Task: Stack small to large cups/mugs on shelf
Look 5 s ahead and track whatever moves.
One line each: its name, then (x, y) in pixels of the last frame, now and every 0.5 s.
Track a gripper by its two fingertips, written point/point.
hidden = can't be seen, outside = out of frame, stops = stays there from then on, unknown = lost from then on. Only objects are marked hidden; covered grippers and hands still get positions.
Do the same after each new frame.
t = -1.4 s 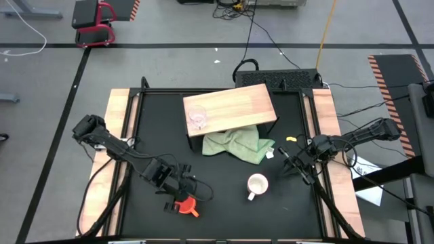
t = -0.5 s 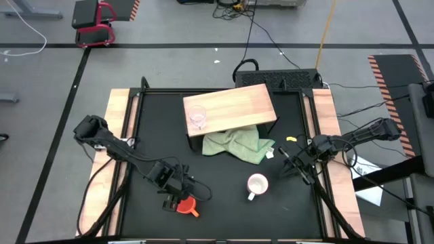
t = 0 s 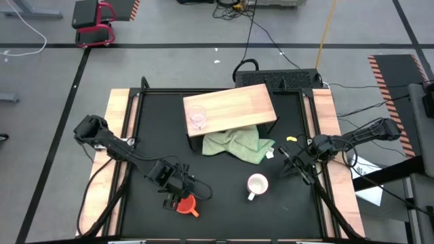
orange mug: (186, 205) (186, 204) (185, 204) (184, 203) (184, 196) (180, 189) (174, 172) (172, 164) (173, 168) (186, 164) (190, 161)
left gripper: (180, 201)/(188, 190) (182, 199)/(187, 192) (184, 198)/(187, 193) (184, 197)/(186, 193) (183, 188)/(185, 185) (178, 179)/(180, 176) (170, 161)/(172, 158) (168, 153)/(169, 151) (170, 158)/(171, 156) (181, 154)/(182, 151) (185, 151)/(186, 149)

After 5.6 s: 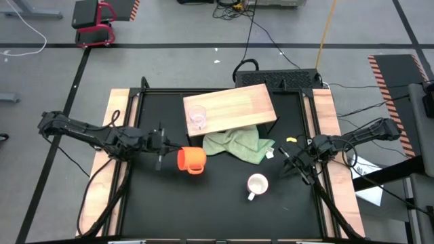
orange mug: (192, 159) (193, 157) (193, 158) (194, 159) (198, 158) (207, 145) (215, 126) (219, 104) (226, 96) (230, 88) (226, 95)
left gripper: (186, 149)/(187, 146) (187, 147)/(188, 144) (187, 147)/(188, 144) (188, 148)/(189, 145) (192, 147)/(193, 145) (200, 135)/(200, 132) (208, 117)/(208, 114) (211, 96)/(212, 93) (220, 87)/(221, 84) (225, 79)/(225, 76) (222, 86)/(223, 83)

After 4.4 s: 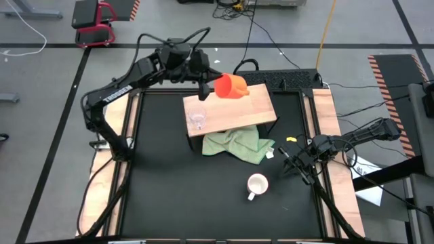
orange mug: (231, 87) (227, 93) (223, 100) (221, 107) (219, 110) (218, 112) stops
left gripper: (225, 77)/(226, 75) (223, 84)/(224, 82) (220, 92)/(221, 88) (219, 99)/(220, 95) (218, 101)/(219, 98) stops

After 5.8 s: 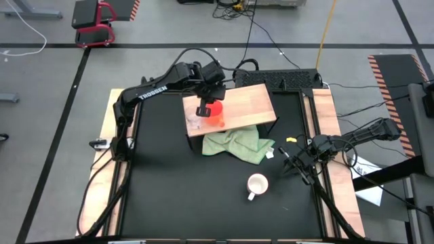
left gripper: (214, 103)/(216, 100) (215, 106)/(216, 102) (215, 107)/(217, 101) (214, 108)/(217, 99) (213, 108)/(217, 98) (211, 107)/(214, 99) (209, 111)/(212, 104) (199, 121)/(203, 115) (182, 110)/(184, 106) (164, 98)/(165, 95) (145, 90)/(145, 87)

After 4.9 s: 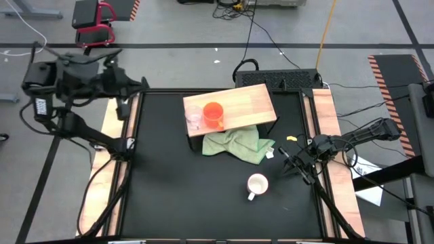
left gripper: (148, 88)/(148, 85) (134, 98)/(134, 95) (162, 119)/(162, 117) (170, 131)/(170, 130) (171, 138)/(171, 137) (173, 144)/(173, 143) (175, 149)/(175, 147) stops
right gripper: (280, 176)/(279, 174) (280, 176)/(279, 174) (280, 176)/(279, 174) (280, 176)/(279, 174) (280, 176)/(279, 174) (280, 176)/(279, 174) (280, 176)/(279, 174) (280, 176)/(279, 174) (281, 175)/(280, 173) (283, 174)/(281, 171) (283, 168)/(281, 161)

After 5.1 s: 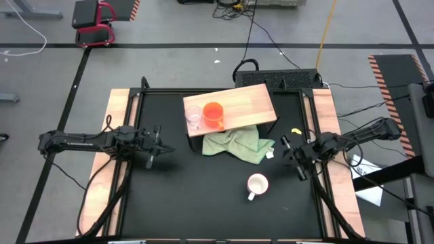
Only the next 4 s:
right gripper: (283, 166)/(281, 159) (279, 166)/(276, 156) (271, 170)/(269, 160) (264, 174)/(262, 164) (258, 177)/(256, 167) (262, 172)/(260, 162) (262, 176)/(260, 166) (260, 179)/(260, 169) (259, 179)/(259, 170)

